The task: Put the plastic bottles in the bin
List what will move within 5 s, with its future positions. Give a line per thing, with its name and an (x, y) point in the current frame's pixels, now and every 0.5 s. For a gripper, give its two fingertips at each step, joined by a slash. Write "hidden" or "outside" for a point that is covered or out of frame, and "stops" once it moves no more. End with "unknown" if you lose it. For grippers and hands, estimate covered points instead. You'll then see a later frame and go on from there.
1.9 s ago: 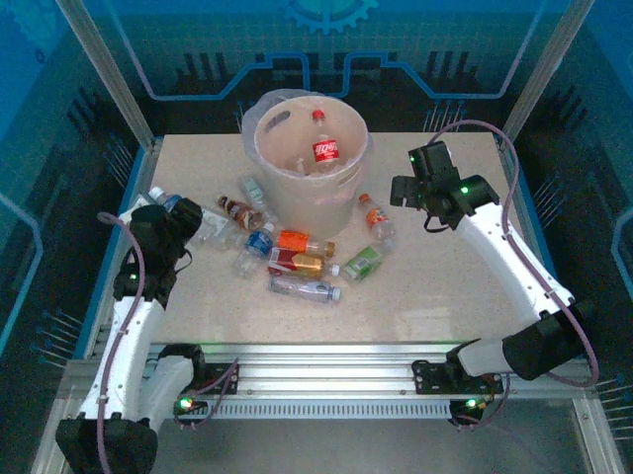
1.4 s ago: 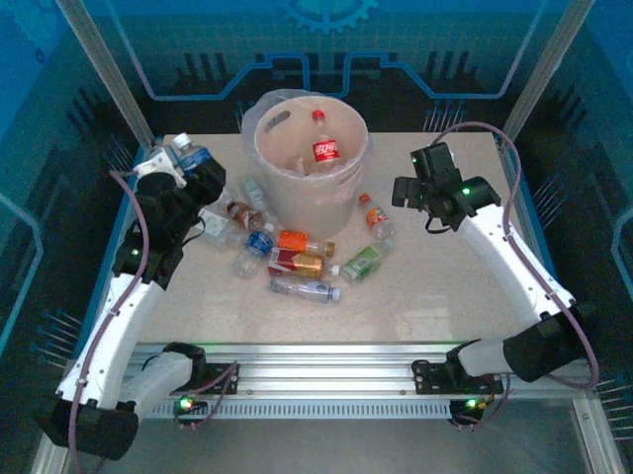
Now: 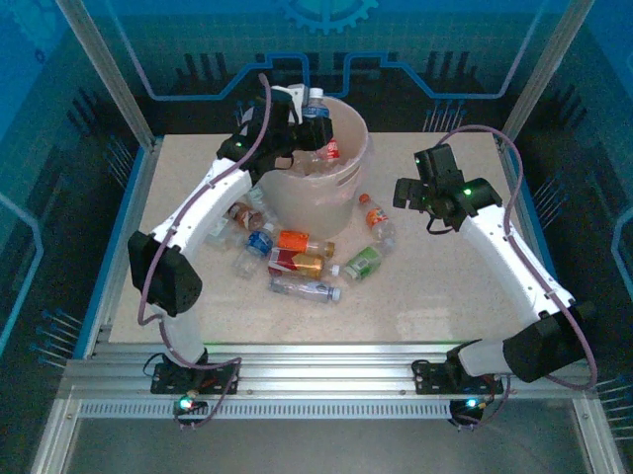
blue-label water bottle: (316, 126) (318, 135) (325, 169) hidden hidden hidden hidden hidden hidden hidden hidden
clear bottle with orange cap: (378, 220) (378, 220) (378, 220) (378, 220) (378, 220) (378, 219) (389, 215) (402, 214) (412, 206) (410, 173) (391, 125)
robot's left gripper: (310, 128)/(328, 127) (308, 139)/(328, 138) (299, 137)/(333, 136) (273, 122)/(309, 122) (222, 155)/(260, 148) (204, 160)/(243, 149) (207, 161)/(246, 150) (200, 173)/(236, 157) (187, 199)/(217, 176) (182, 218)/(210, 193) (185, 224)/(211, 199)
robot's right gripper: (406, 194)/(445, 200) (406, 195)/(445, 201) (406, 201)/(444, 209) (390, 215)/(424, 220) (373, 214)/(406, 214) (366, 222)/(397, 221) (377, 224)/(403, 225) (389, 226)/(406, 228) (403, 219)/(419, 222) (405, 193)/(421, 196) (378, 140)/(397, 139)

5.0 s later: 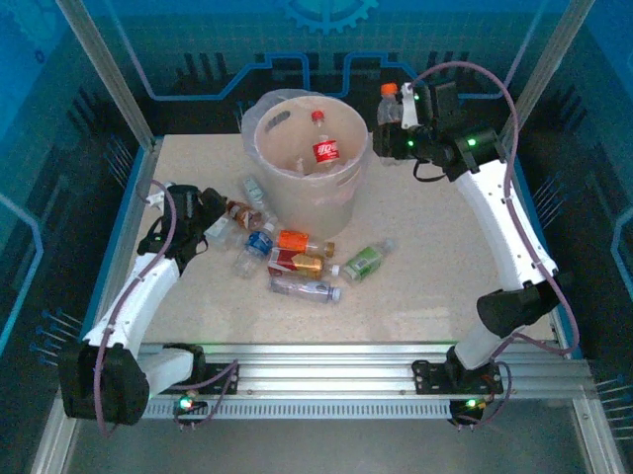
clear bottle with orange cap: (391, 125) (352, 115) (335, 120) (339, 142) (340, 157) (334, 158) stops
Coca-Cola bottle: (325, 148) (325, 148) (325, 149) (319, 153) (314, 157) stops
robot's left gripper: (185, 224)/(211, 199) (190, 227)/(216, 203) (191, 227)/(217, 203) (192, 227)/(218, 204) (192, 227)/(218, 203) (194, 232)/(221, 209) stops
robot's right gripper: (379, 140)/(398, 140) (335, 117)/(353, 113) (326, 133)/(343, 129) (329, 138)/(350, 131) (321, 137)/(355, 126) (326, 129)/(363, 118) (376, 151)/(417, 145) (408, 188)/(447, 191) (411, 195)/(448, 200) stops

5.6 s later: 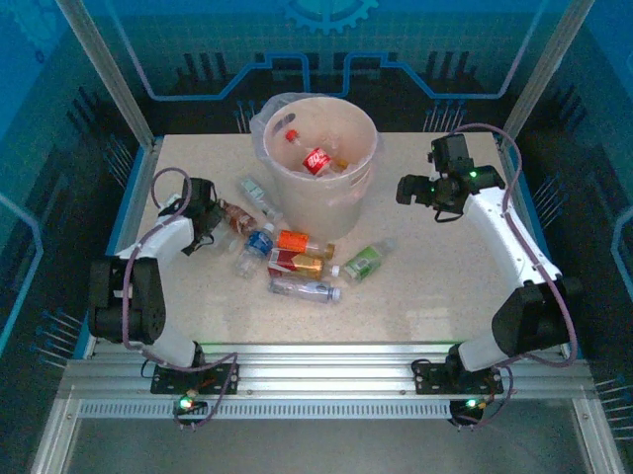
clear square bottle with white label: (211, 231) (209, 232) (208, 234) (205, 229) (193, 209) (193, 176) (224, 146) (269, 130) (301, 122) (320, 127) (328, 153)
robot's left gripper: (188, 241)/(210, 215) (190, 236)/(212, 210) (191, 243)/(213, 219) (191, 243)/(208, 224) (174, 214)/(194, 193) (169, 184)/(191, 163) (208, 146)/(234, 132) (256, 128)/(284, 120) (289, 113)/(317, 110) (309, 122)/(336, 126) (308, 123)/(342, 130)
robot's right gripper: (405, 195)/(442, 201) (404, 195)/(440, 202) (403, 197)/(439, 203) (402, 197)/(438, 203) (405, 198)/(441, 204) (406, 202)/(442, 209) (407, 203)/(443, 210) (410, 205)/(446, 213) (411, 208)/(447, 216) (412, 212)/(448, 221) (410, 223)/(444, 235)

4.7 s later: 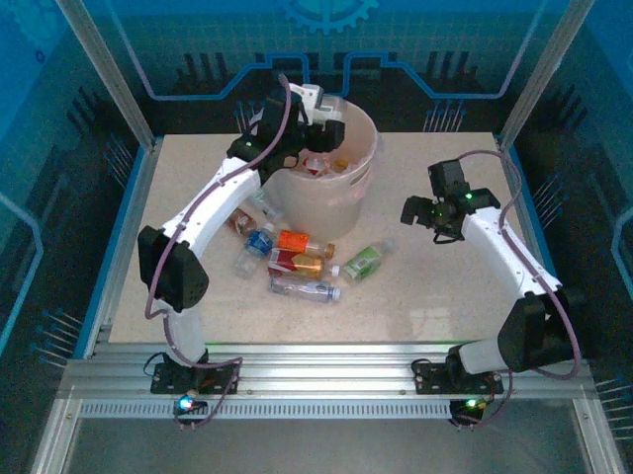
clear square bottle with white label: (323, 132) (331, 166) stops
green-label bottle: (367, 260) (367, 260) (367, 260) (367, 260) (367, 260) (366, 260) (365, 261) (373, 261) (405, 242) (410, 175) (371, 116)
robot's left gripper: (311, 123)/(339, 128) (309, 122)/(342, 129) (296, 107)/(332, 114) (251, 124)/(290, 128) (208, 167)/(247, 158) (199, 173)/(237, 160) (199, 174)/(237, 161) (200, 177)/(238, 163) (200, 181)/(237, 167) (202, 206)/(237, 190) (203, 214)/(236, 195)
robot's right gripper: (411, 216)/(447, 227) (409, 224)/(443, 237) (396, 236)/(430, 249) (377, 256)/(411, 270) (362, 257)/(396, 270) (351, 255)/(384, 268) (349, 261)/(376, 270) (357, 262)/(374, 267) (394, 248)/(410, 253) (406, 177)/(424, 180) (354, 117)/(371, 116)

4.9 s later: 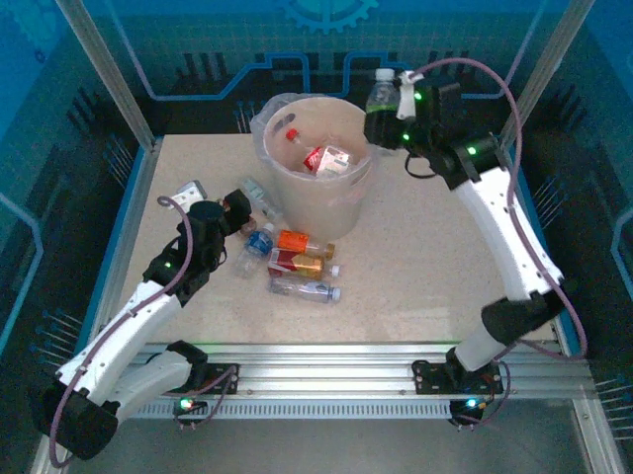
green-label bottle: (383, 114) (325, 123) (314, 143) (313, 162) hidden hidden hidden hidden hidden hidden hidden
robot's left gripper: (202, 214)/(234, 195) (207, 215)/(240, 197) (209, 216)/(242, 198) (211, 217)/(243, 200) (212, 223)/(245, 206) (209, 231)/(237, 210) (217, 229)/(243, 209) (223, 225)/(246, 205) (225, 228)/(244, 211) (227, 230)/(240, 217) (224, 235)/(236, 222)
robot's right gripper: (370, 122)/(388, 122) (316, 132)/(332, 128) (308, 155)/(324, 148) (299, 162)/(327, 148) (306, 150)/(340, 134) (349, 153)/(390, 142) (411, 194)/(452, 199) (413, 217)/(452, 225) (409, 217)/(447, 226) (406, 219)/(444, 228) (404, 220)/(441, 229)

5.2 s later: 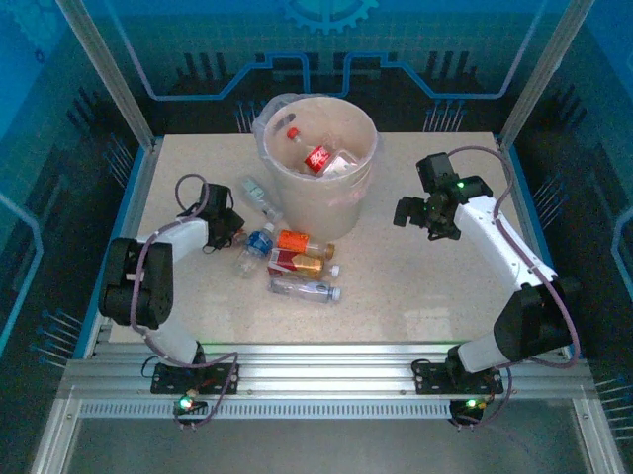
brown coffee bottle: (225, 224) (215, 208) (210, 186) (227, 153) (268, 115) (314, 101) (331, 115) (335, 132) (334, 140) stops
robot's left gripper: (222, 236)/(234, 223) (214, 221)/(225, 209) (207, 202)/(217, 190) (224, 170)/(237, 162) (264, 132)/(278, 128) (309, 115)/(324, 114) (326, 127)/(341, 127) (328, 149)/(346, 149) (321, 151)/(354, 150) (296, 129)/(332, 128) (263, 145)/(302, 142)
robot's right gripper: (404, 221)/(440, 230) (404, 222)/(440, 232) (403, 222)/(439, 232) (402, 225)/(439, 234) (402, 224)/(439, 234) (402, 225)/(438, 234) (402, 225)/(438, 234) (402, 225)/(438, 235) (403, 226)/(439, 236) (399, 223)/(435, 232) (380, 228)/(418, 228)

